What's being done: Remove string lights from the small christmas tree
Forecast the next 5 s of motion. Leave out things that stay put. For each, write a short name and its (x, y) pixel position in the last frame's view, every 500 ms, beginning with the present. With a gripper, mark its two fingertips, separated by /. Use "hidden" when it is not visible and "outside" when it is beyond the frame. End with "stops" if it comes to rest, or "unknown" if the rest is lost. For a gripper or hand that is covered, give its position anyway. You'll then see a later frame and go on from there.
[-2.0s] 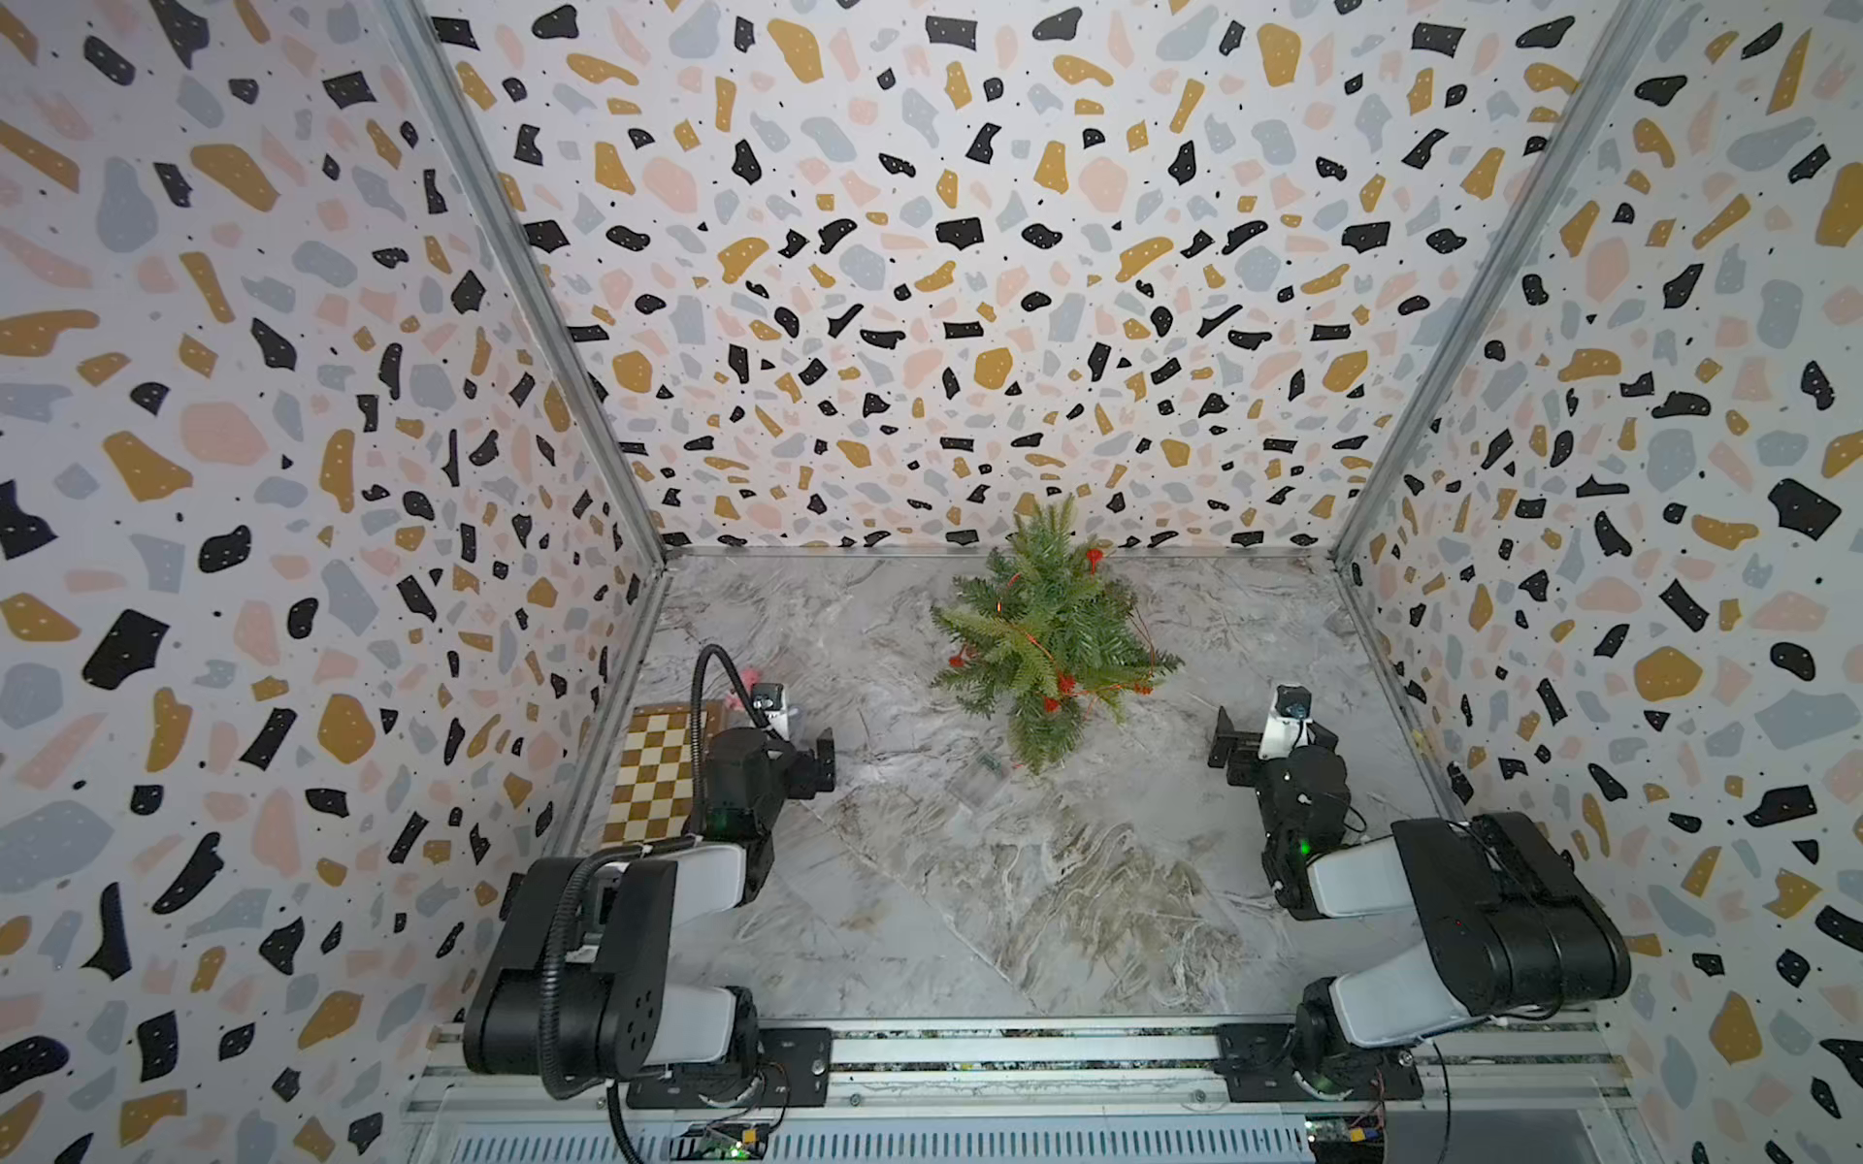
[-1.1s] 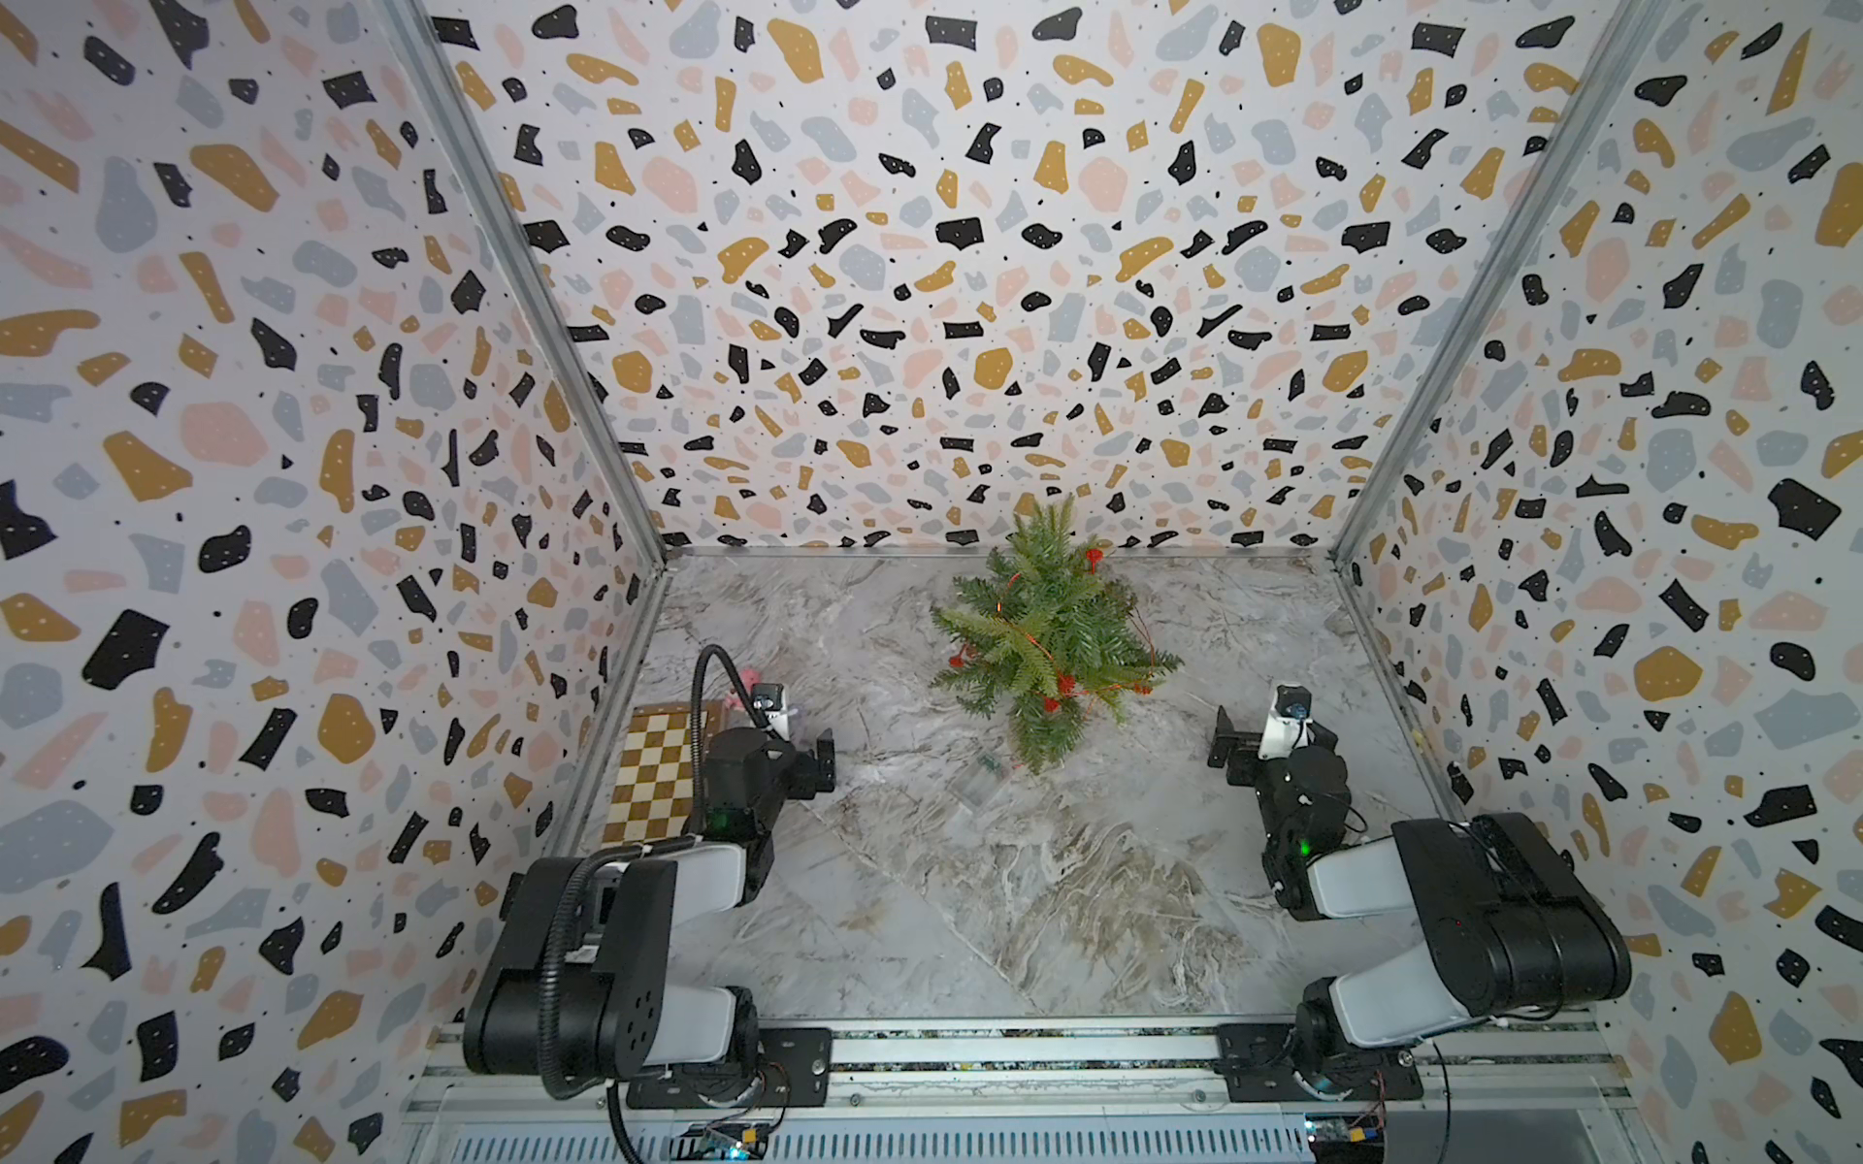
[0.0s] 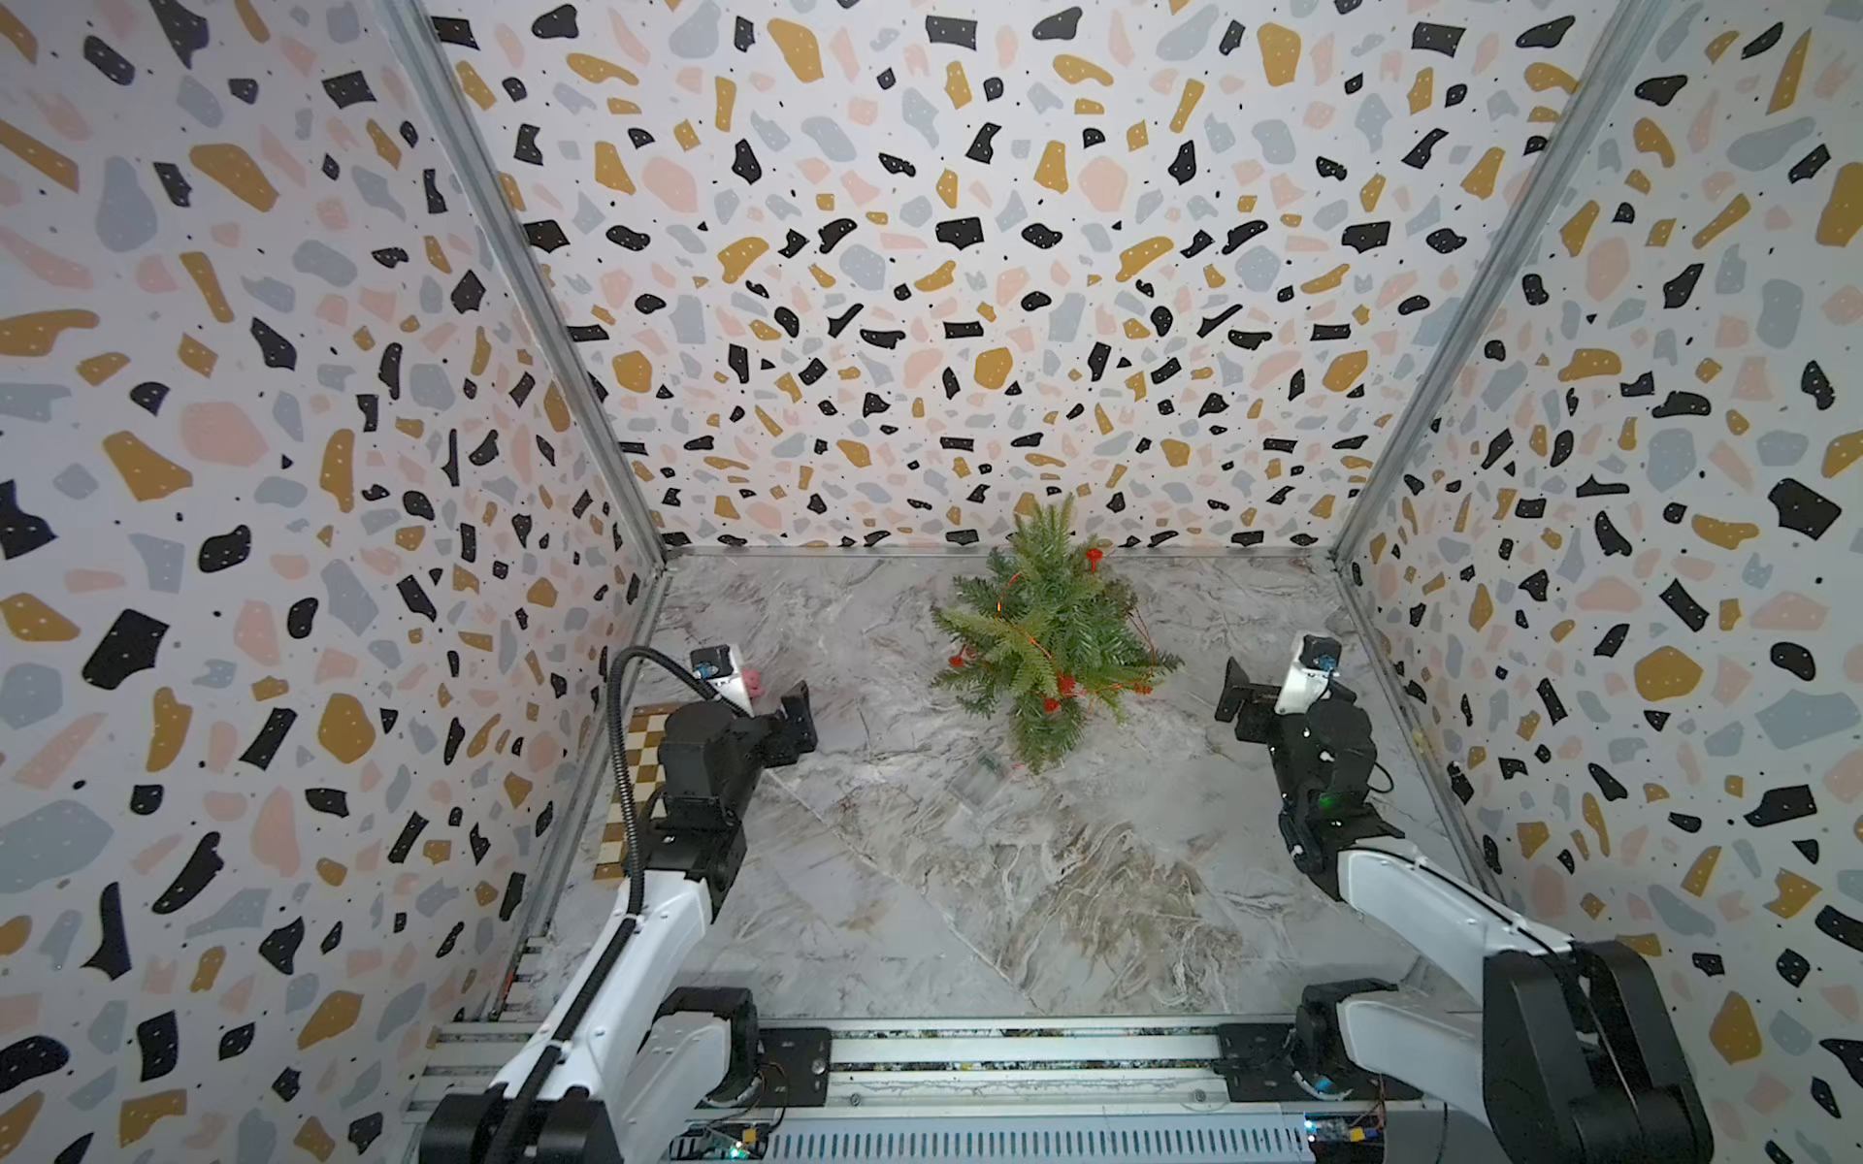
robot's left gripper: (734, 699)/(803, 688) (883, 698)/(932, 725) (926, 744)/(957, 789) (934, 734)/(965, 781) (932, 735)/(965, 785) (929, 739)/(964, 787) (929, 738)/(964, 787) (929, 738)/(964, 787) (929, 718)/(966, 765) (908, 683)/(961, 711) (909, 685)/(960, 704)
robot's right gripper: (1232, 662)/(1309, 673) (1203, 651)/(1268, 651) (1157, 664)/(1198, 637) (1064, 688)/(1088, 656) (1055, 684)/(1072, 661) (1045, 680)/(1057, 663) (1050, 675)/(1053, 671) (1051, 673)/(1053, 669) (1052, 658)/(1054, 655) (1003, 657)/(1005, 653) (999, 630)/(1001, 627)

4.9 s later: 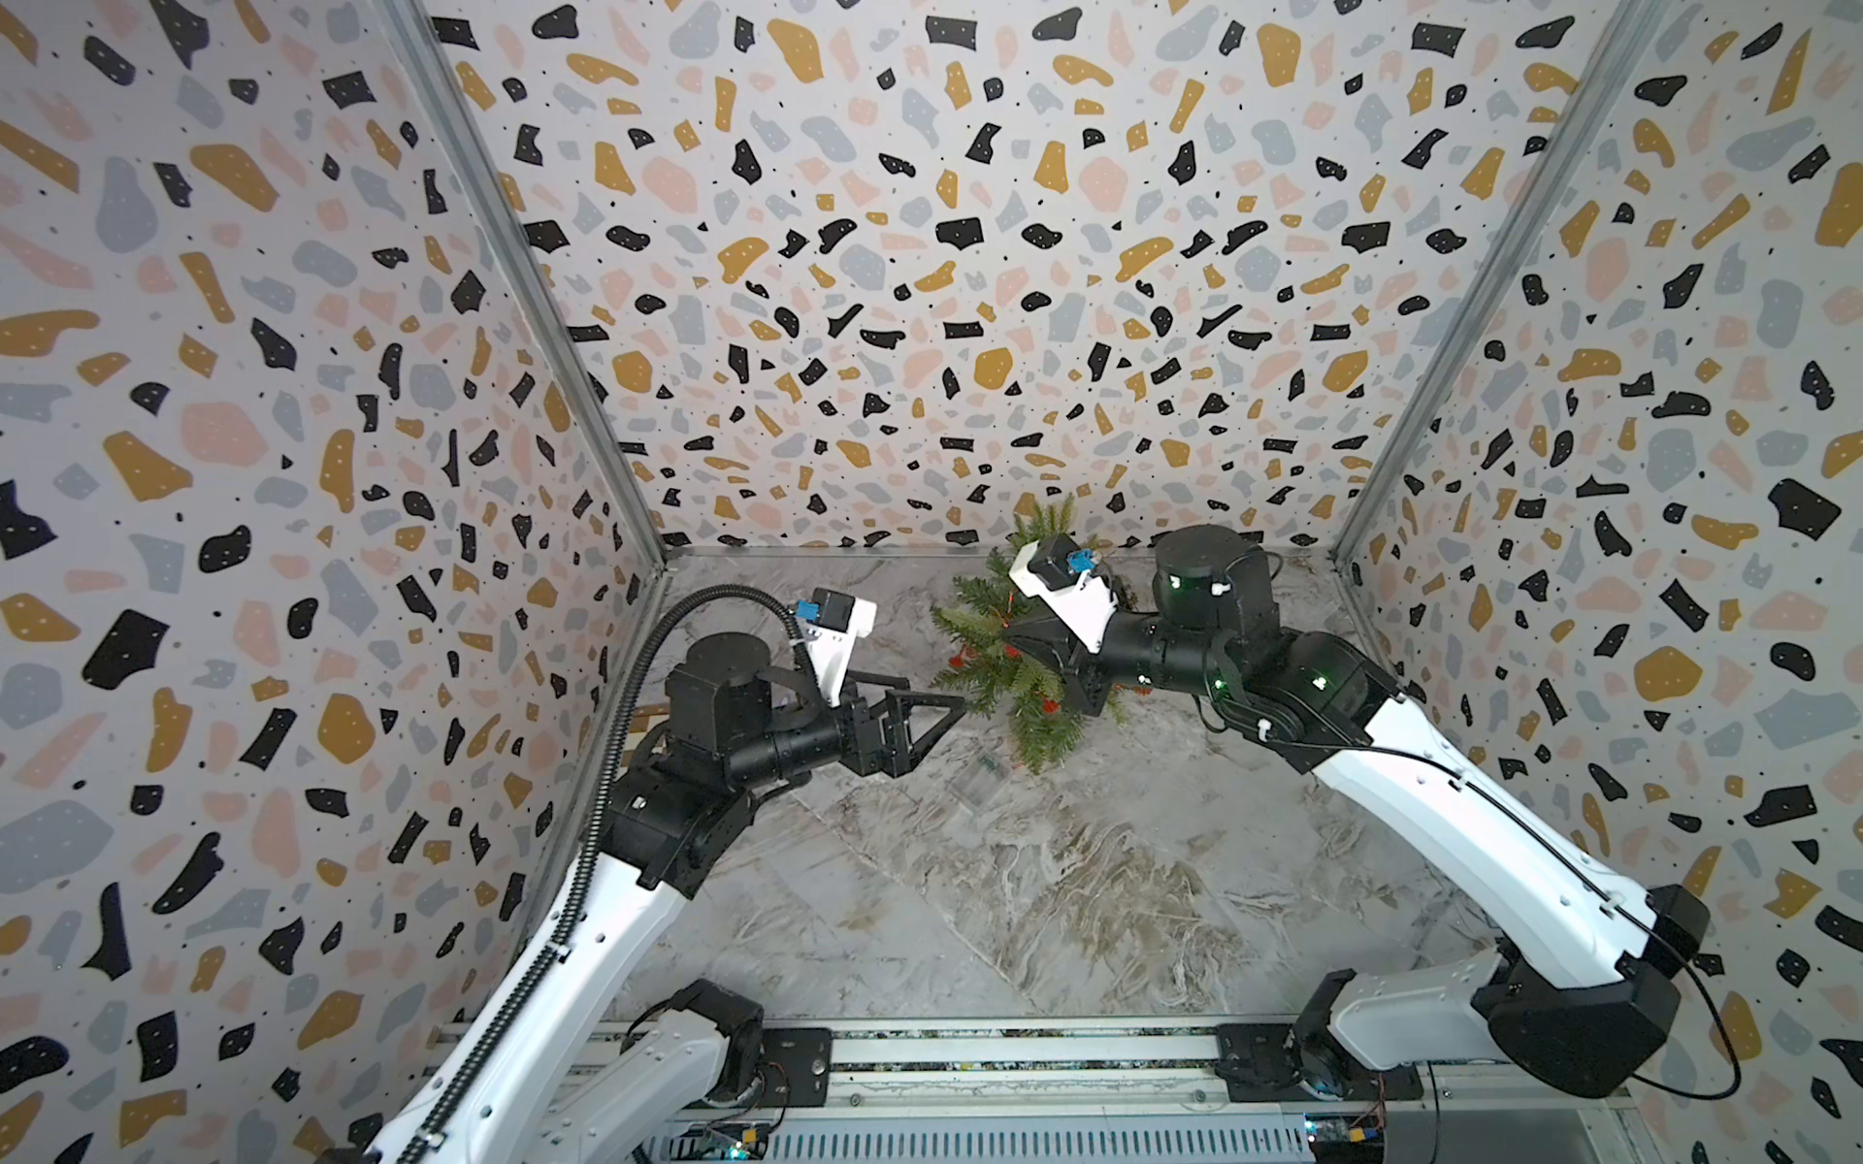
red bulb string lights: (1057, 649) (1052, 644) (1049, 641) (1044, 634) (1042, 619) (1044, 610) stops
robot's right gripper: (1000, 637)/(1002, 633) (974, 611)/(976, 607) (960, 602)/(962, 599) (945, 588)/(947, 585) (942, 528)/(945, 525) (940, 495)/(942, 492) (958, 469)/(960, 466) (950, 469)/(952, 466) (940, 472)/(942, 469) (947, 458)/(949, 455) (961, 454)/(964, 451)

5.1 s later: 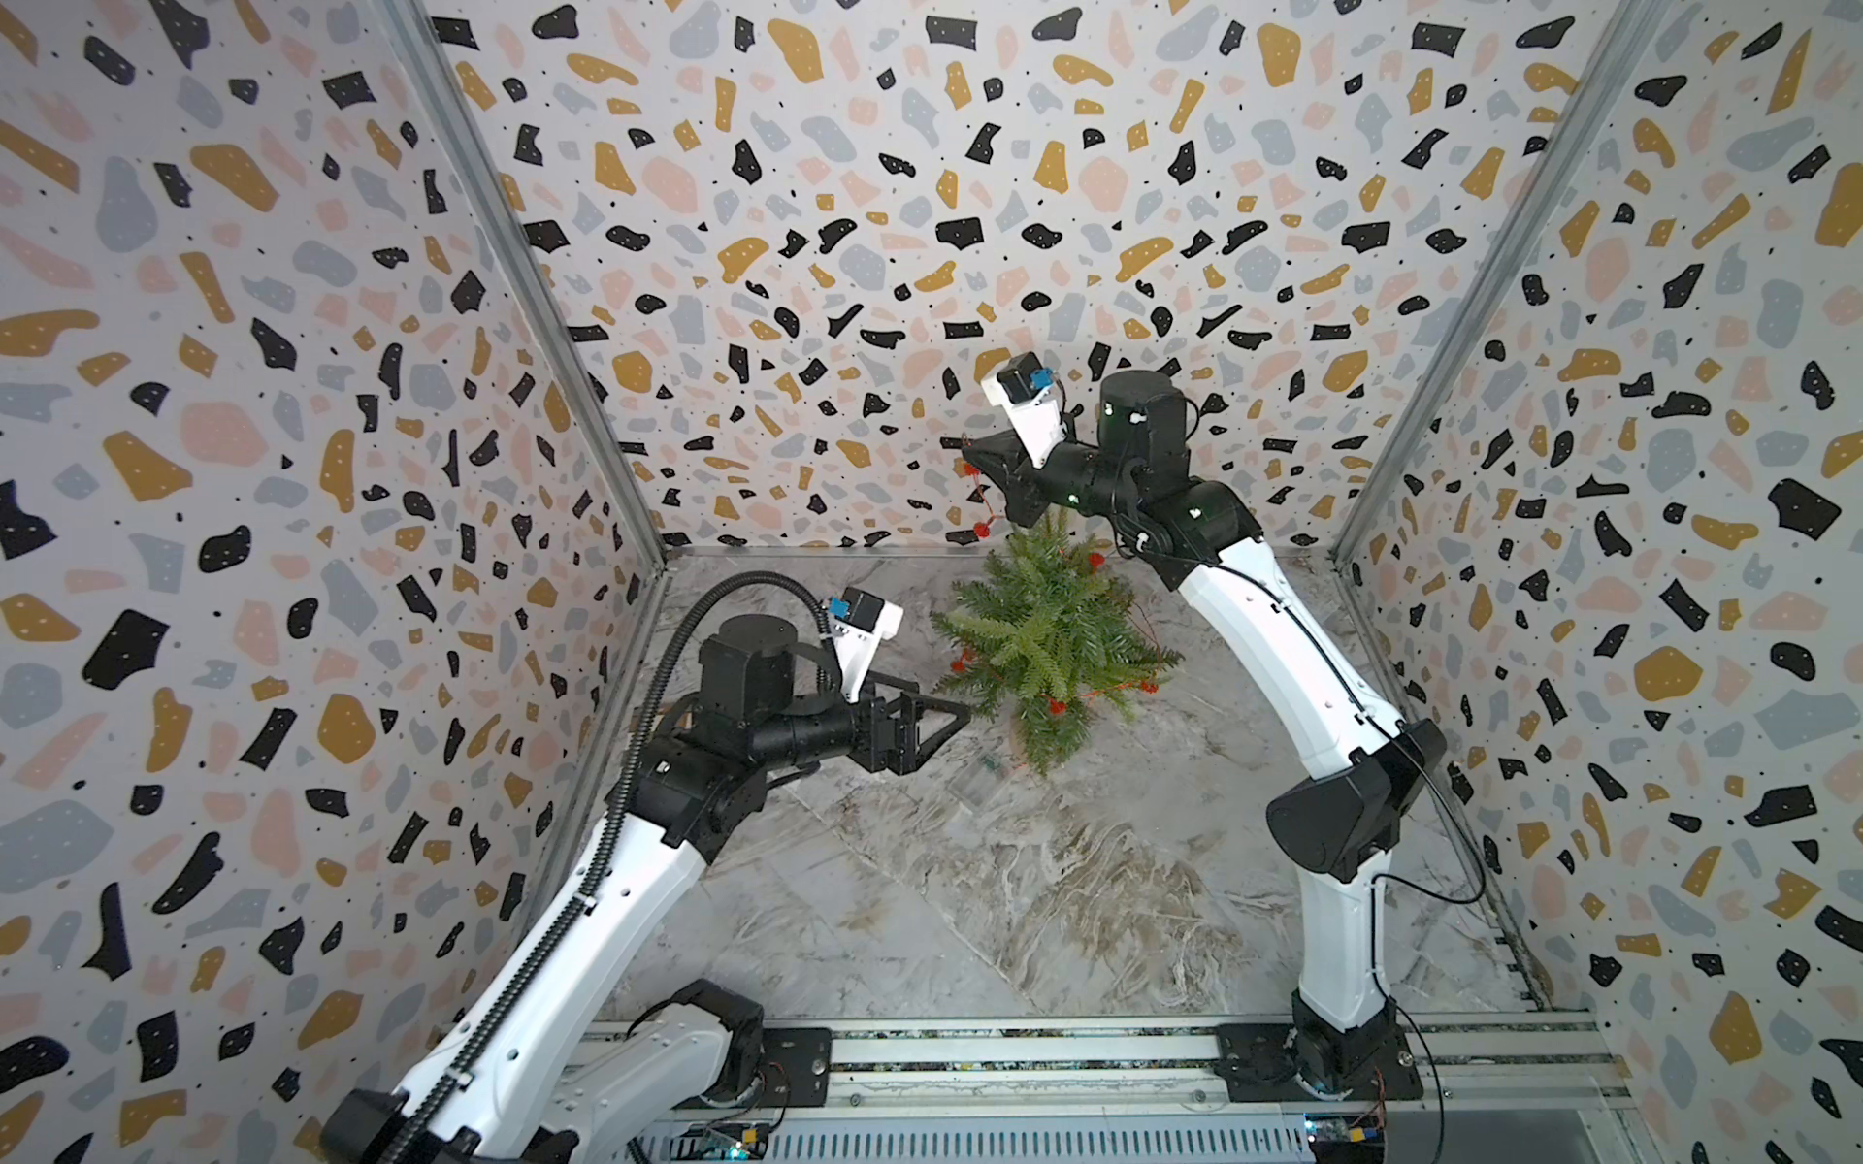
red bulb string lights: (1048, 597) (1052, 593) (1056, 590) (1061, 587) (1070, 584) (1078, 581) (1089, 579) (1108, 574) (1131, 570) (1147, 571) (1160, 569)
robot's left gripper: (919, 689)/(966, 714) (919, 689)/(966, 714) (921, 690)/(968, 714) (923, 691)/(970, 714) (923, 683)/(970, 706) (923, 683)/(970, 706) (924, 683)/(971, 706) (924, 684)/(972, 707) (932, 684)/(973, 710) (1008, 667)/(1028, 713) (1092, 631)/(1113, 694)
robot's right gripper: (964, 451)/(966, 449) (974, 429)/(976, 427) (1004, 412)/(1007, 409) (1041, 398)/(1044, 396) (1068, 372)/(1072, 370) (1098, 352)/(1102, 350) (1110, 351)/(1114, 349) (1178, 332)/(1182, 331) (1195, 323)/(1199, 322) (1232, 330)/(1236, 329) (1283, 327)/(1288, 326)

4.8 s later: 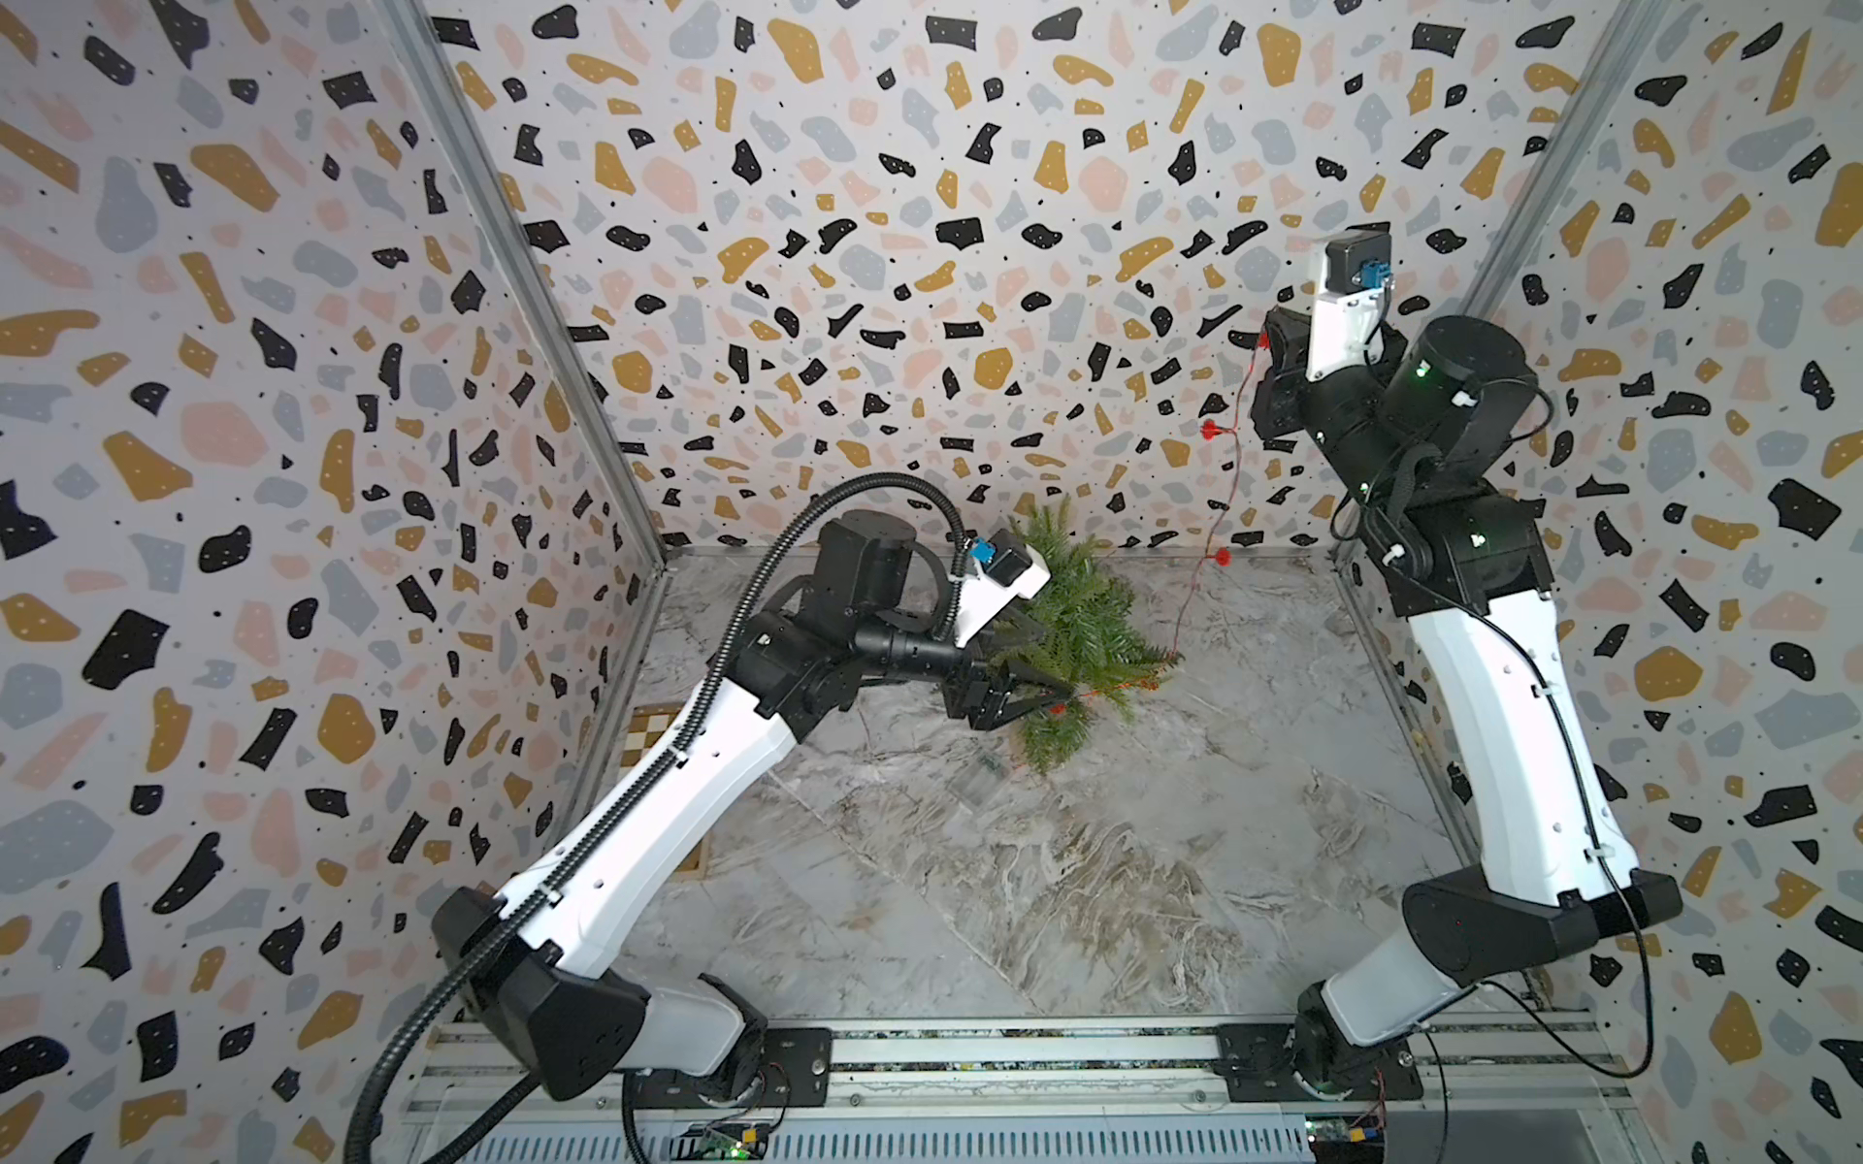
red bulb string lights: (1156, 567) (1168, 572) (1194, 584) (1196, 581) (1196, 584) (1195, 593) (1182, 611) (1165, 658) (1142, 696) stops
robot's left gripper: (1050, 638)/(1071, 696) (1154, 623)/(1174, 697) (1180, 623)/(1208, 694) (1201, 631)/(1225, 689) (1212, 652)/(1220, 670) (1217, 646)/(1218, 648) (1210, 632)/(1211, 635) (1203, 623)/(1204, 626) (1205, 627)/(1206, 629) (1207, 637)/(1208, 639) (1208, 643)/(1209, 646)
robot's right gripper: (1268, 317)/(1273, 316) (1301, 350)/(1307, 348) (1339, 344)/(1345, 343) (1333, 345)/(1338, 343) (1334, 352)/(1339, 350) (1315, 371)/(1320, 369) (1314, 410)/(1319, 409) (1334, 555)/(1344, 556) (1279, 642)/(1343, 650) (1199, 709)/(1257, 688) (1172, 697)/(1228, 672)

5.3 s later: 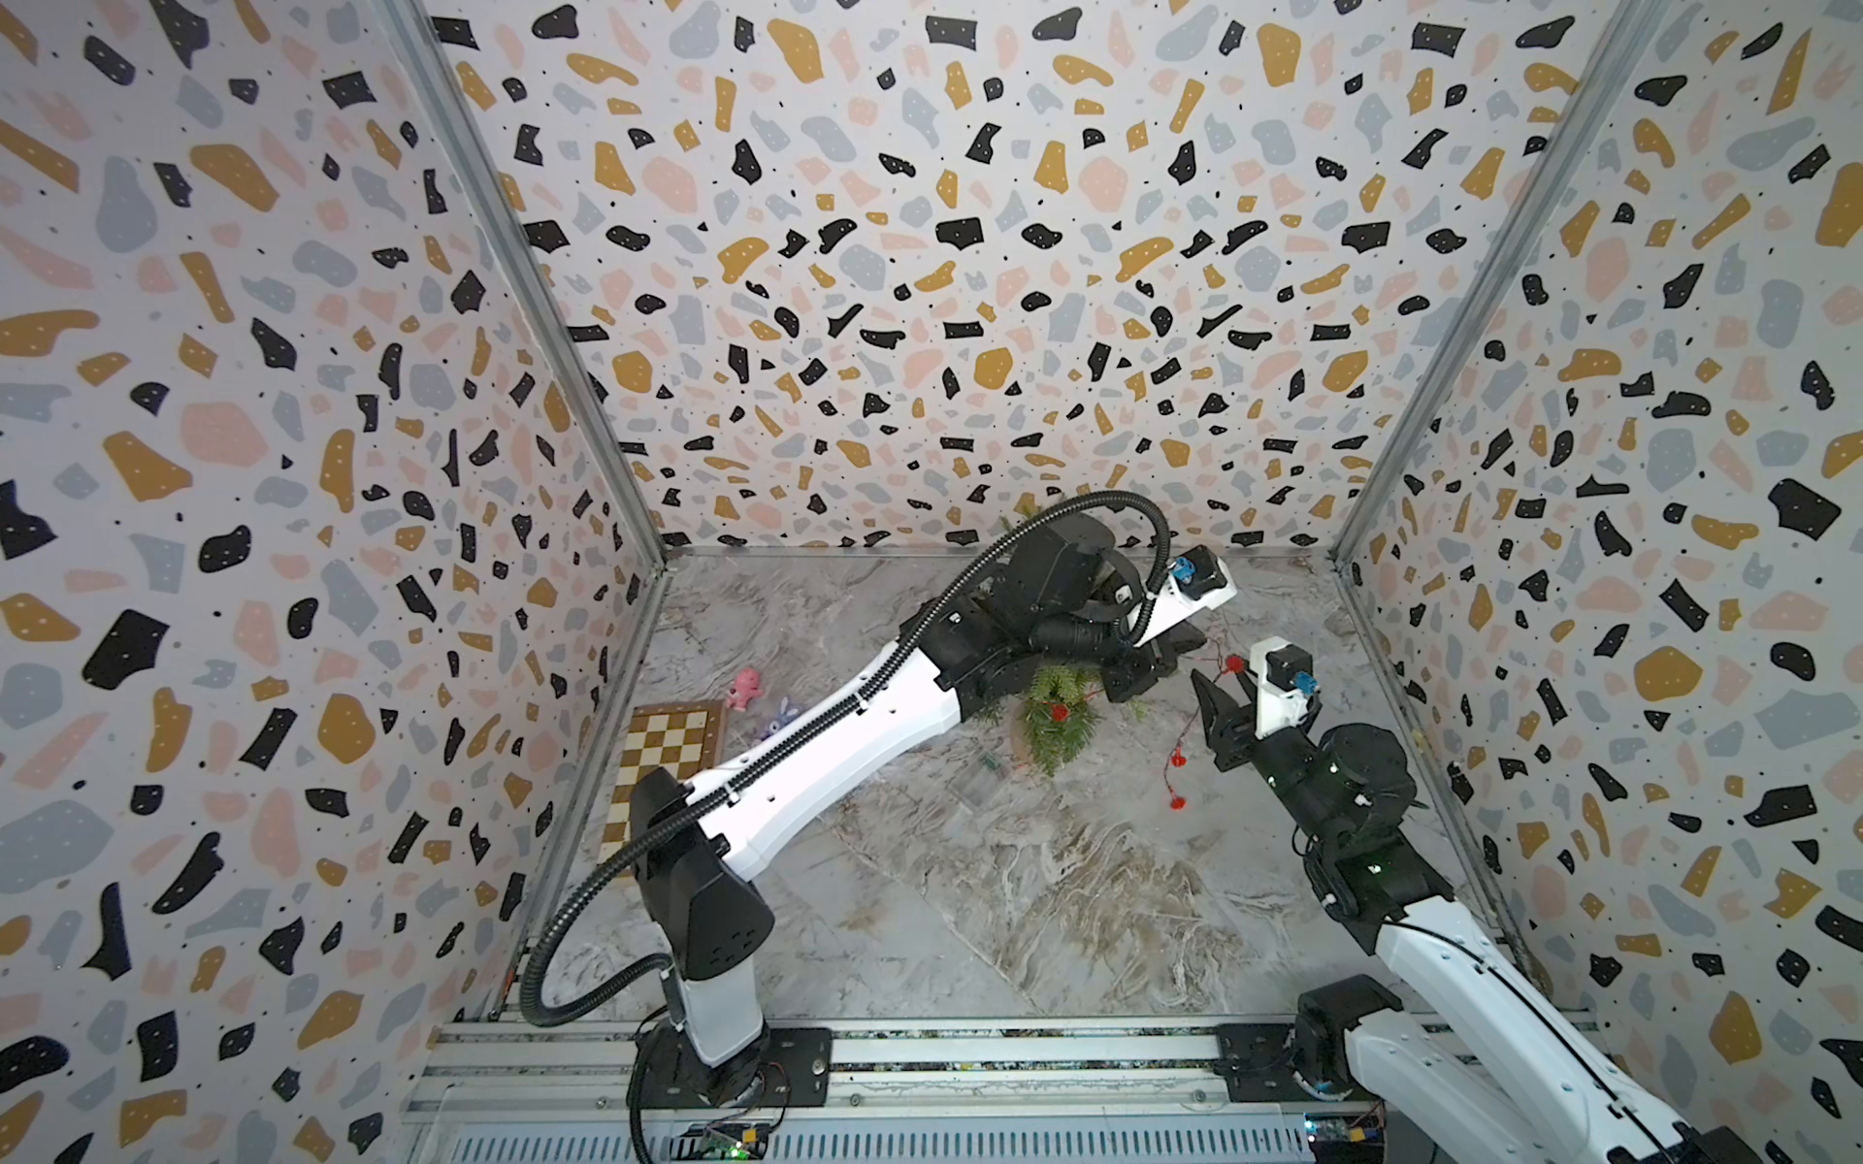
red bulb string lights: (1135, 701) (1147, 678) (1147, 671) (1141, 663) (1138, 661) (1138, 661) (1145, 658) (1147, 665) (1147, 676) (1136, 694) (1123, 713)
robot's left gripper: (1206, 644)/(1207, 647) (1199, 630)/(1209, 657) (1126, 595)/(1159, 670) (1124, 642)/(1149, 710) (1141, 647)/(1155, 683) (1131, 647)/(1145, 678) (1133, 658)/(1134, 661) (1130, 657)/(1131, 659) (1123, 676)/(1124, 678) (1117, 680)/(1118, 683) (1096, 706)/(1097, 709)
robot's right gripper: (1194, 673)/(1231, 659) (1233, 615)/(1237, 614) (1239, 593)/(1241, 592) (1236, 588)/(1238, 587) (1235, 582)/(1237, 581) (1233, 583)/(1236, 581) (1235, 583)/(1237, 581) (1236, 590)/(1239, 589) (1238, 613)/(1240, 612) (1215, 661)/(1217, 660) (1178, 690)/(1180, 689)

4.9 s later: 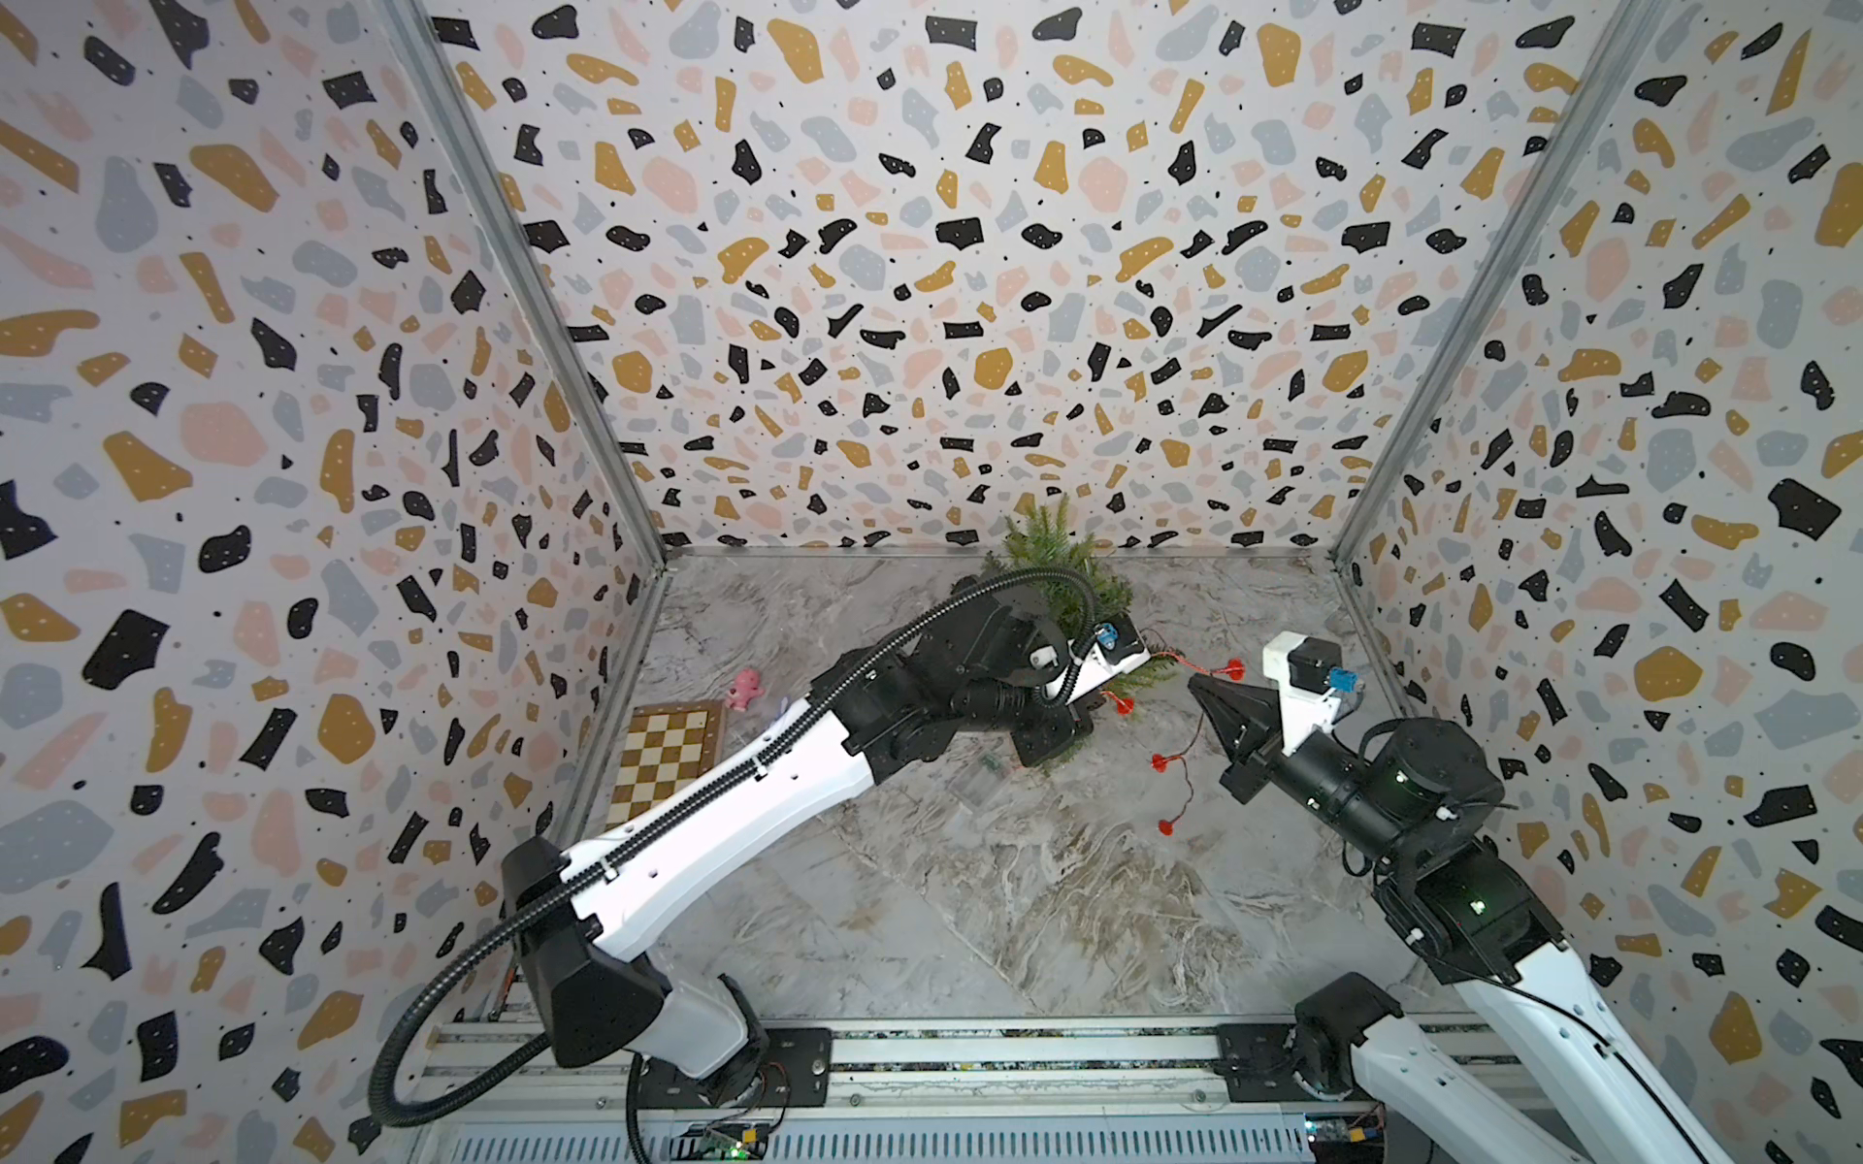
red bulb string lights: (1129, 707) (1106, 727) (1092, 734) (1070, 748) (1038, 761) (1014, 766) (982, 769) (958, 768) (950, 757) stops
robot's left gripper: (1102, 702)/(1103, 704) (1072, 703)/(1074, 705) (1051, 706)/(1052, 708) (1007, 699)/(1009, 701) (980, 689)/(982, 691) (972, 692)/(974, 694) (965, 696)/(966, 698) (939, 685)/(941, 687) (910, 675)/(912, 676) (910, 665)/(912, 667) (872, 662)/(874, 663)
robot's right gripper: (1188, 682)/(1190, 680) (1158, 709)/(1160, 707) (1146, 723)/(1148, 721) (1125, 740)/(1126, 739) (1081, 777)/(1082, 775) (1070, 800)/(1092, 765) (1072, 795)/(1116, 743) (1087, 788)/(1139, 732) (1083, 788)/(1134, 732) (1069, 791)/(1114, 733) (1050, 793)/(1086, 736)

